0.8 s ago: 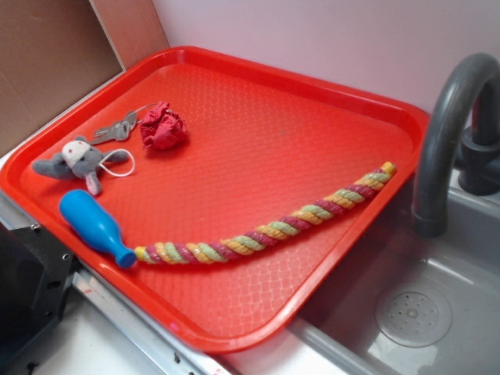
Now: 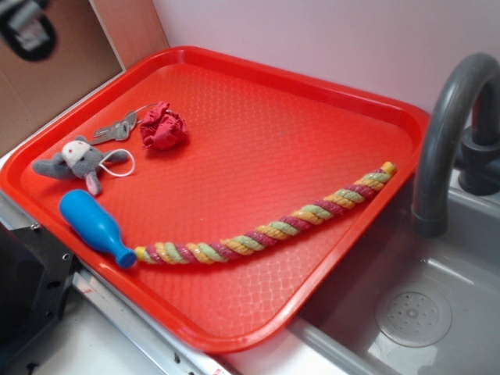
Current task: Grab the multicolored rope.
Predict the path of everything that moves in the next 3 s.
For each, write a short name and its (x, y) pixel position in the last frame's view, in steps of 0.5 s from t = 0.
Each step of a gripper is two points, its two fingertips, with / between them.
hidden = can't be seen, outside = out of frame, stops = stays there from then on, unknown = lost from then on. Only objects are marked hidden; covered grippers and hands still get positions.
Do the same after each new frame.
multicolored twisted rope: (273, 230) (273, 230) (273, 230) (273, 230) (265, 222) (256, 212) (250, 205)
robot's right gripper: (7, 20)/(39, 43) (142, 79)/(168, 120) (219, 155)/(241, 203) (237, 211)/(257, 263) (253, 234)/(270, 281) (259, 245)/(269, 271) (198, 155)/(213, 168)

